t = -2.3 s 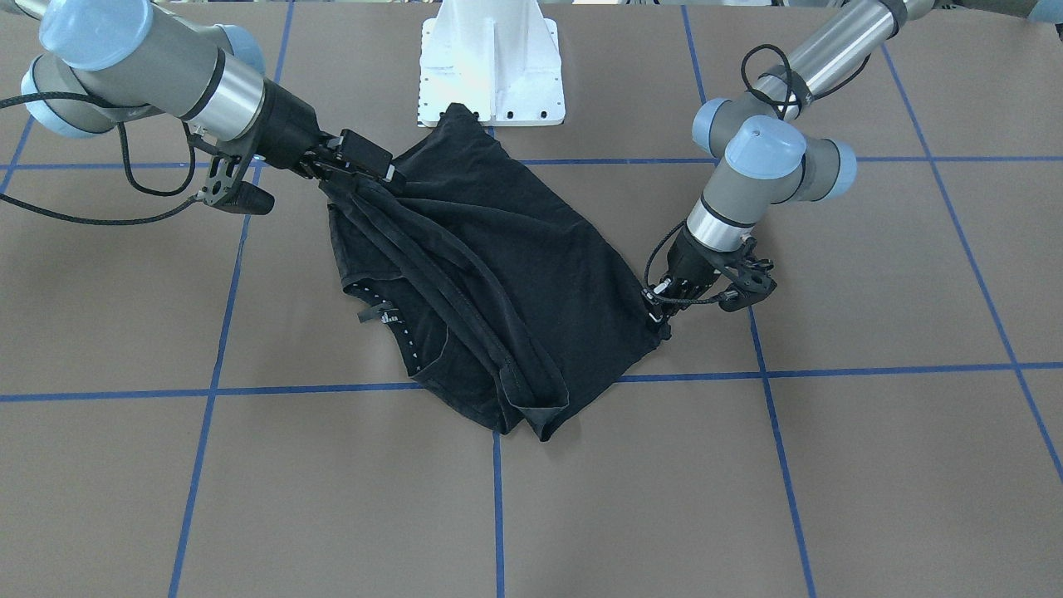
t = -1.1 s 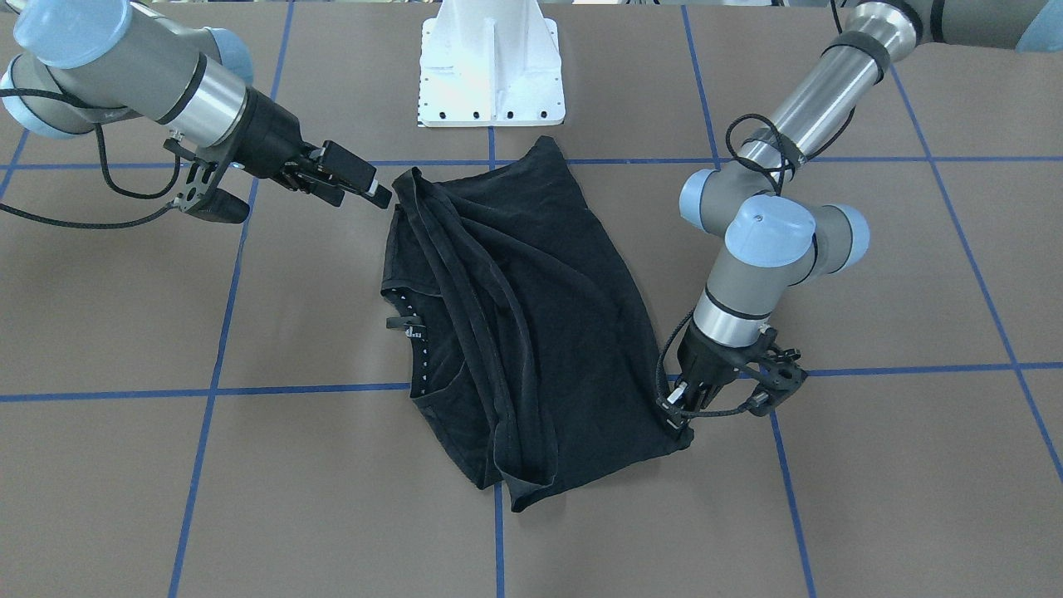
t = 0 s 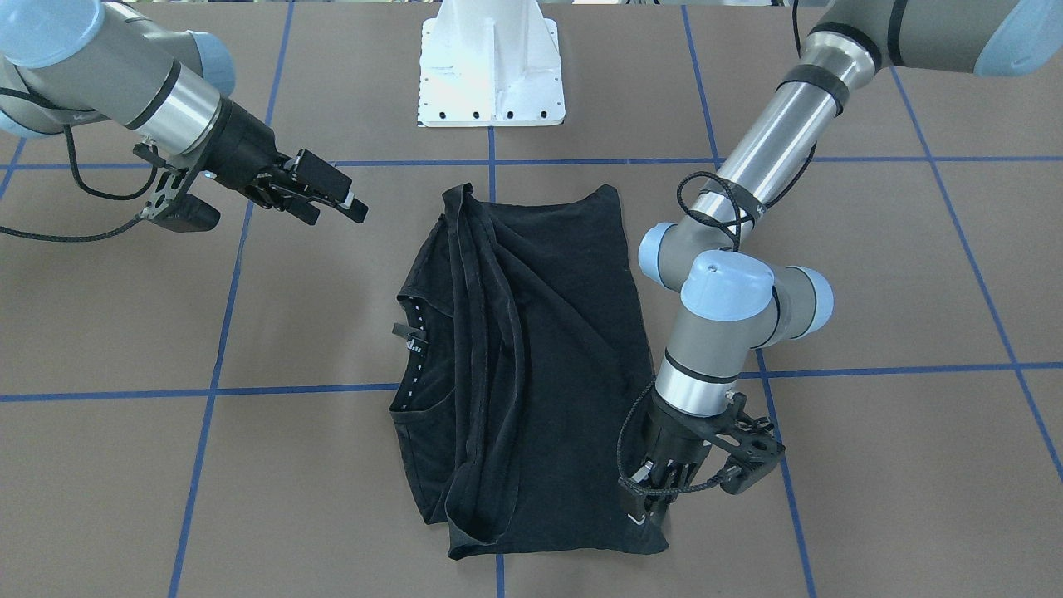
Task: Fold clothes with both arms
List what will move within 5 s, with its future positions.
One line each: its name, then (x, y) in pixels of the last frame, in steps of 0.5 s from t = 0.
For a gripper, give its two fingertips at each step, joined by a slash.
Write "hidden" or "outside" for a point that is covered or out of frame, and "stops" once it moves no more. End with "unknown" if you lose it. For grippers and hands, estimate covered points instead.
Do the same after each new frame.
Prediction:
black T-shirt: (531, 374) (531, 374) (531, 374) (531, 374) (531, 374) (527, 370) (523, 367) (519, 363) (513, 359) (508, 355) (503, 352)
robot's left gripper: (651, 526)/(636, 535) (726, 489)/(677, 508) (762, 432)/(712, 442) stops
robot's right gripper: (363, 217)/(319, 220) (385, 220)/(336, 232) (434, 209)/(383, 222) (471, 203)/(423, 214) (479, 221)/(442, 227) (461, 227)/(459, 228) (454, 218)/(454, 218) (383, 206)/(383, 206) (395, 197)/(375, 200) (458, 198)/(401, 211) (494, 269)/(436, 279)

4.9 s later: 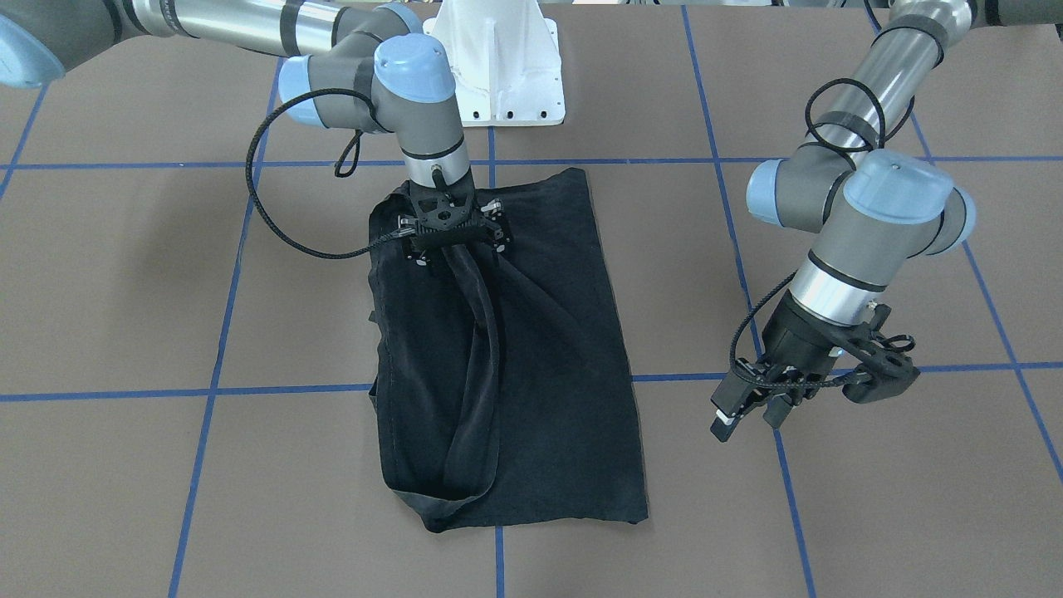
robot's right gripper: (493, 263)/(435, 273) (495, 302)/(438, 311) (451, 329)/(397, 338) (380, 342)/(319, 357) (433, 300)/(372, 317) (453, 249)/(400, 265) (446, 240)/(395, 255) (411, 253)/(361, 266) (344, 247)/(290, 260) (411, 269)/(358, 285) (475, 358)/(457, 363)

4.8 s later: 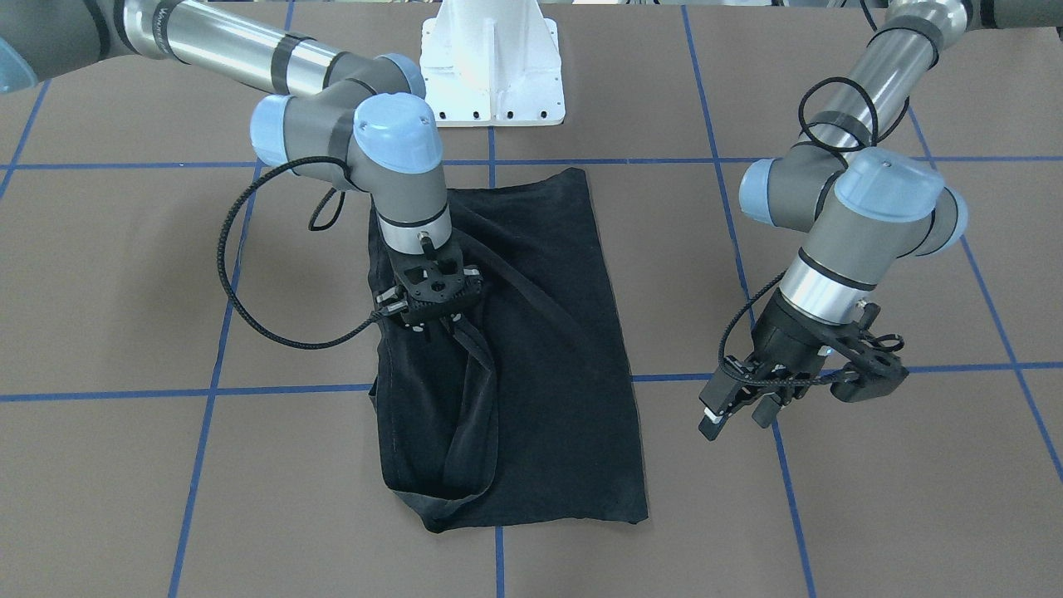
black T-shirt: (503, 352) (503, 352) (503, 352) (503, 352) (491, 354) (478, 355) (465, 357) stops
robot's left gripper: (757, 426)/(707, 436) (757, 426)/(707, 436) (757, 426)/(707, 436) (757, 426)/(707, 436) (757, 426)/(707, 436) (755, 426)/(705, 436) (753, 426)/(703, 435) (740, 419)/(689, 427) (658, 311)/(611, 303) (617, 237)/(581, 226) (599, 216)/(566, 208)
robot's right gripper: (454, 328)/(422, 338) (488, 375)/(471, 379) (497, 376)/(470, 382) (506, 368)/(474, 376) (486, 375)/(480, 377) (441, 388)/(441, 388) (364, 380)/(363, 381) (373, 369)/(348, 376) (377, 292)/(317, 301) (361, 217)/(308, 223) (367, 199)/(319, 206)

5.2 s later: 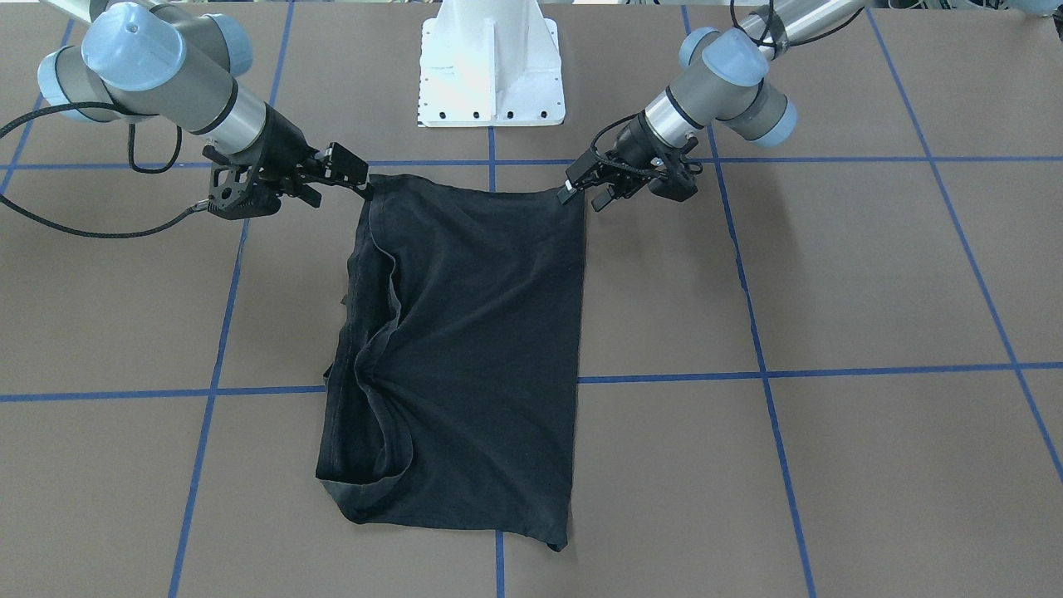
black T-shirt: (462, 357) (462, 357) (462, 357) (462, 356) (462, 355) (462, 355) (462, 355) (462, 355) (463, 352) (459, 325) (452, 331)
robot's left gripper: (592, 210)/(559, 202) (579, 202)/(551, 195) (559, 195)/(552, 195) (549, 181)/(548, 181) (550, 180)/(549, 180) (550, 180)/(549, 180) (549, 180)/(548, 180) (550, 180)/(549, 180) (550, 181)/(549, 181) (550, 159)/(549, 159) (544, 106)/(543, 106)
robot's right gripper: (371, 196)/(322, 203) (373, 191)/(324, 199) (382, 194)/(335, 196) (418, 192)/(373, 185) (441, 197)/(395, 183) (431, 210)/(385, 196) (433, 215)/(386, 201) (428, 213)/(405, 206) (425, 204)/(422, 203) (420, 168)/(417, 167) (407, 122)/(403, 122)

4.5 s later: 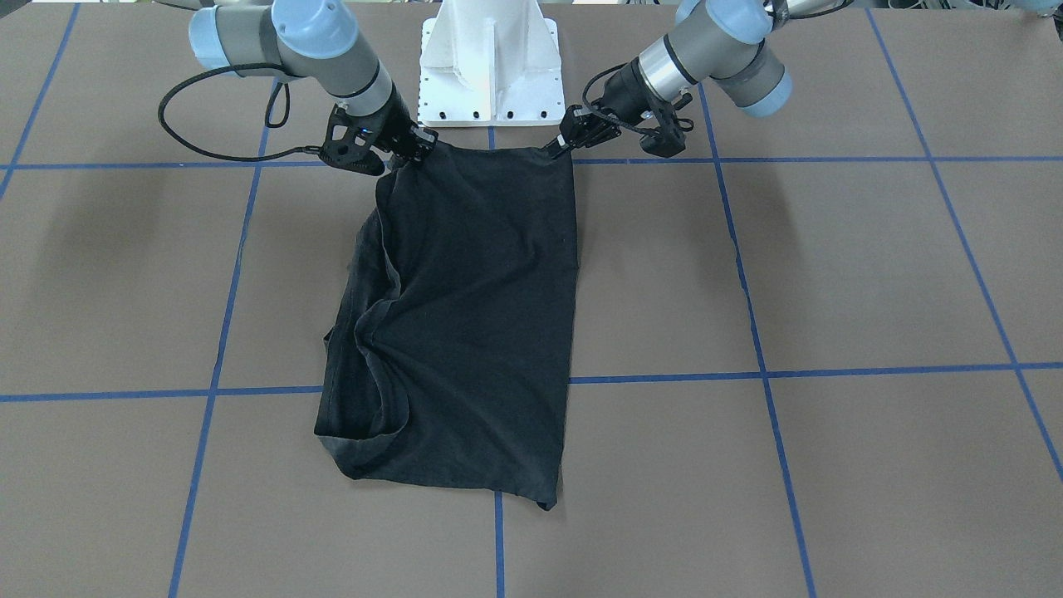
black T-shirt: (458, 324) (452, 331) (446, 339) (439, 346) (437, 361) (436, 377) (435, 392) (432, 395) (429, 398) stops
robot's left gripper: (550, 157)/(549, 157) (543, 104)/(542, 103) (535, 126)/(534, 126) (532, 283)/(531, 283) (580, 378)/(579, 379) (576, 407)/(575, 407) (583, 405)/(568, 411) (624, 386)/(595, 393) (804, 368)/(772, 359) outside/(1003, 335) outside
robot's right gripper: (420, 165)/(416, 164) (406, 122)/(402, 121) (370, 160)/(366, 160) (348, 262)/(344, 261) (341, 341)/(338, 340) (336, 362)/(332, 360) (341, 388)/(317, 377) (349, 402)/(295, 378) (268, 417)/(210, 400) (109, 415)/(27, 419) outside

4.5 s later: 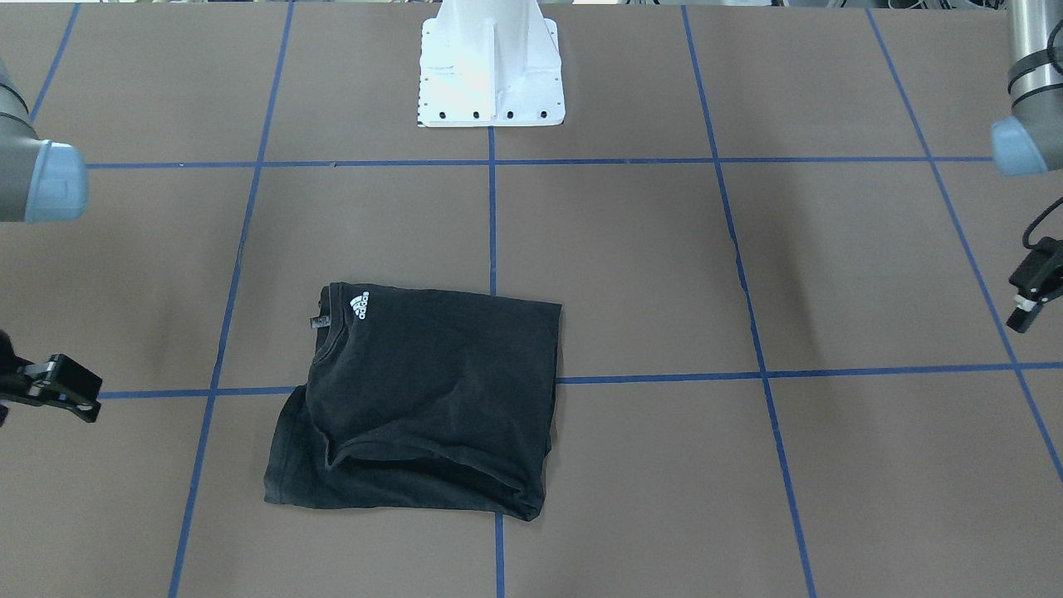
robot's left gripper: outside/(1010, 334) outside outside outside outside outside outside outside outside stops
robot's right gripper: (100, 414)/(16, 419) outside outside outside outside outside stops

